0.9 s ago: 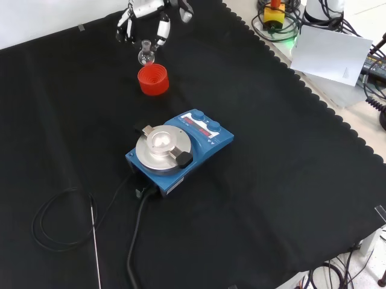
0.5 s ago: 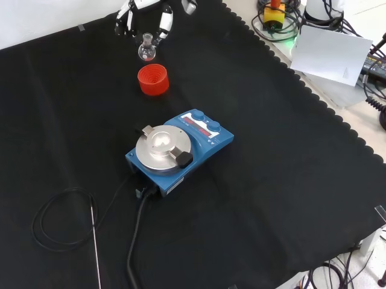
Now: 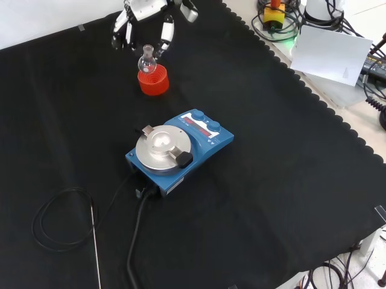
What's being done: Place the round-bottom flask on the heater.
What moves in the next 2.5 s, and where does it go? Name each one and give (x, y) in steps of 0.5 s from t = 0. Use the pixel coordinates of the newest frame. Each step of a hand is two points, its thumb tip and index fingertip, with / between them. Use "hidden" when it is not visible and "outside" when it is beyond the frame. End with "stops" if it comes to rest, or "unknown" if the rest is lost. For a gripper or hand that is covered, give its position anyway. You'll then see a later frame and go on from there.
round-bottom glass flask: (147, 61) (143, 84) (149, 108) (159, 122) (160, 127) (159, 132)
robot hand: (156, 57)/(139, 52) (152, 78)/(133, 75) (160, 102)/(140, 100) (169, 116)/(148, 114) (171, 119)/(150, 120) (170, 123)/(149, 125)

